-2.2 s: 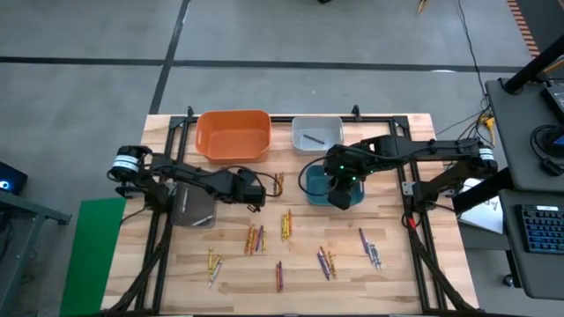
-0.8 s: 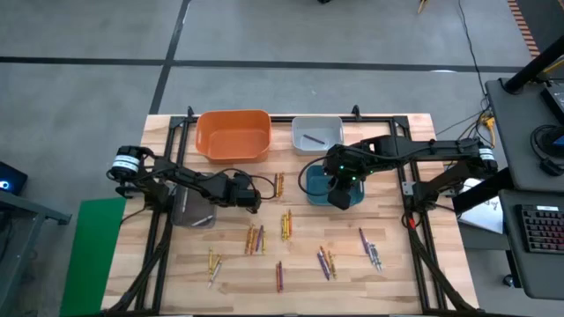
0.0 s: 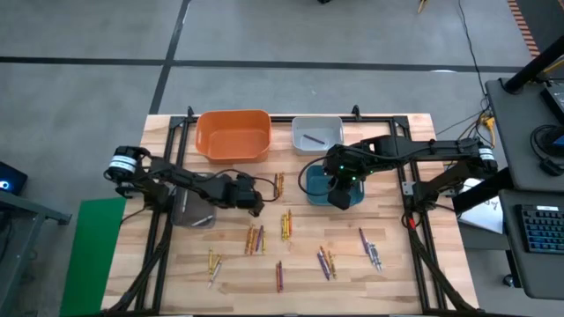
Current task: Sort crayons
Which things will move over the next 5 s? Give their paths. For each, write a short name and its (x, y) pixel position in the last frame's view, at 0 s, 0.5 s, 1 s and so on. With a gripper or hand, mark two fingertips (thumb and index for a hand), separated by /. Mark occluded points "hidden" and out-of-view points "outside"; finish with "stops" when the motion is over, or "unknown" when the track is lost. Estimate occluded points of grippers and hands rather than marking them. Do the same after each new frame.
passerby's hand: outside outside outside outside outside outside (64, 8)/(59, 15) (169, 14)/(166, 21) (243, 33)/(238, 42) (342, 47)/(335, 56) (410, 58)/(401, 66)
robot's left gripper: (249, 193)/(249, 193) (225, 180)/(225, 180) (198, 190)/(198, 190) (197, 190)/(201, 191) (218, 182)/(221, 185) (253, 193)/(255, 197) (254, 192)/(256, 197) (255, 182)/(256, 187) stops
robot's right gripper: (328, 188)/(329, 186) (328, 188)/(329, 186) (328, 188)/(329, 186) (328, 188)/(329, 186) (333, 209)/(334, 207) (351, 237)/(352, 235) (367, 238)/(369, 237) (360, 241)/(365, 237) (358, 233)/(365, 228) (357, 233)/(362, 229) (356, 233)/(357, 232)

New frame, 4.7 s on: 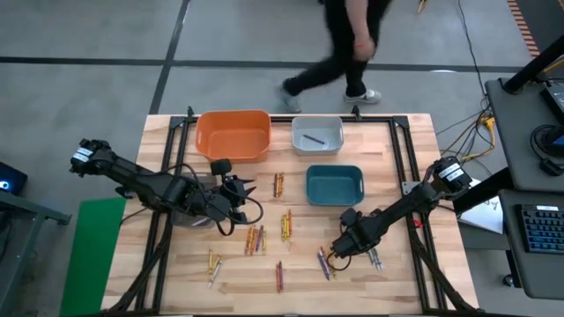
purple crayon: hidden hidden hidden hidden hidden (308, 143) (318, 128) (318, 128) hidden (295, 139) (295, 139)
passerby's hand: (375, 51)/(368, 60) (434, 63)/(423, 70) outside outside outside outside outside outside outside outside outside
robot's left gripper: (254, 182)/(256, 186) (254, 182)/(256, 186) (254, 182)/(256, 186) (257, 182)/(258, 187) (268, 156)/(269, 159) (258, 135)/(258, 137) (255, 132)/(255, 134) (249, 118)/(250, 120) (255, 130)/(255, 132) (266, 161)/(266, 163) (269, 188)/(268, 190)
robot's right gripper: (357, 233)/(360, 231) (356, 233)/(357, 232) (338, 227)/(338, 226) (325, 190)/(326, 190) (306, 156)/(306, 156) (303, 136)/(303, 136) (308, 125)/(309, 124) (315, 124)/(315, 124) (315, 128)/(318, 124) (310, 169)/(312, 166) (322, 236)/(324, 233)

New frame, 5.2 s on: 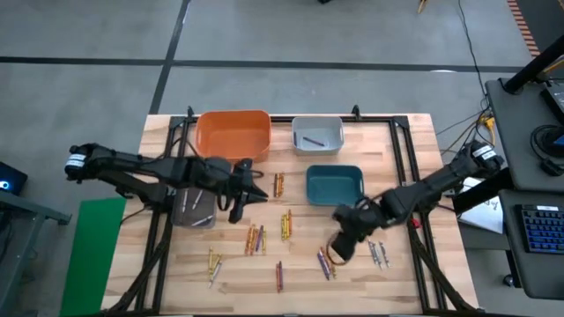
hand with wristwatch: outside (562, 278)/(562, 271) (562, 271)/(561, 263) (562, 269)/(560, 262) (562, 267)/(560, 259) stops
robot's left gripper: (268, 198)/(268, 200) (264, 212)/(264, 214) (259, 213)/(258, 215) (260, 213)/(260, 215) (265, 202)/(266, 204) (247, 190)/(248, 191) (241, 185)/(243, 186) (239, 183)/(241, 184) (237, 182)/(241, 185) (235, 184)/(240, 187) (239, 186)/(243, 189)
robot's right gripper: (338, 247)/(341, 244) (375, 251)/(379, 248) (378, 248)/(383, 245) (365, 232)/(368, 229) (339, 217)/(341, 214) (331, 216)/(332, 214) stops

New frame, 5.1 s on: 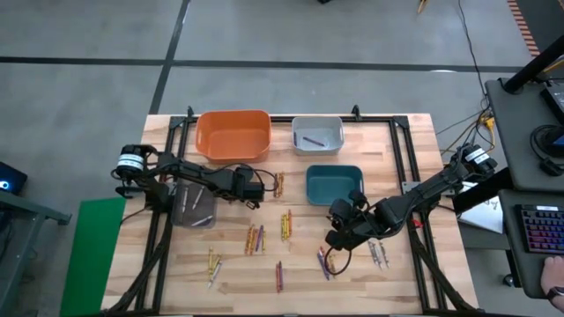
yellow crayon: hidden hidden hidden hidden hidden hidden hidden (239, 127) (240, 130) hidden (237, 142)
robot's left gripper: (239, 187)/(243, 189) (236, 185)/(241, 188) (237, 187)/(241, 189) (241, 190)/(244, 192) (247, 194)/(248, 194) (278, 192)/(278, 192) (247, 139)/(247, 139) (232, 132)/(232, 132) (239, 134)/(239, 134) (237, 132)/(238, 133) (243, 123)/(245, 126)
robot's right gripper: (328, 217)/(329, 214) (327, 217)/(328, 215) (327, 217)/(328, 215) (326, 218)/(328, 215) (327, 219)/(328, 217) (317, 221)/(318, 218) (318, 168)/(319, 165) (324, 123)/(326, 122) (329, 116)/(331, 116) (325, 117)/(327, 117) (313, 170)/(314, 171)

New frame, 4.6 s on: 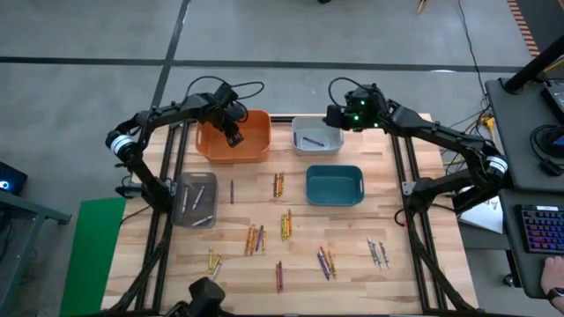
robot's left gripper: (237, 131)/(238, 133) (248, 114)/(250, 118) (251, 79)/(253, 83) (251, 78)/(253, 82) (250, 80)/(252, 84) (250, 80)/(252, 84) (250, 80)/(252, 84) (250, 79)/(252, 83) (248, 70)/(251, 74) (231, 55)/(234, 58) (208, 64)/(208, 66)
robot's right gripper: (322, 121)/(323, 121) (319, 189)/(321, 190) (374, 244)/(376, 244) (383, 250)/(386, 248) (380, 245)/(388, 243) (381, 243)/(387, 242) (383, 242)/(385, 242) (382, 240)/(382, 240) (354, 211)/(354, 211) (301, 137)/(301, 137) (238, 146)/(238, 146)

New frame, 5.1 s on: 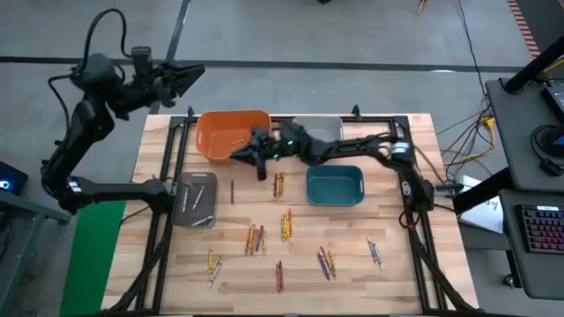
gray crayon: (198, 197) (198, 197) (198, 197) (198, 198) (196, 199) (192, 199) (190, 199) stops
gray crayon: hidden hidden (210, 173) (208, 180) (205, 187) stops
robot's left gripper: (205, 66)/(205, 68) (202, 73)/(202, 76) (195, 82)/(196, 85) (194, 84)/(195, 88) (200, 101)/(201, 104) (225, 141)/(226, 142) (236, 205)/(239, 208) (223, 241)/(227, 244) (213, 248)/(217, 250) (206, 249)/(212, 252) (207, 251)/(213, 254)
robot's right gripper: (229, 155)/(229, 155) (206, 171)/(206, 170) (207, 170)/(207, 170) (208, 177)/(208, 175) (209, 171)/(210, 169) (271, 164)/(271, 161) (306, 162)/(306, 159) stops

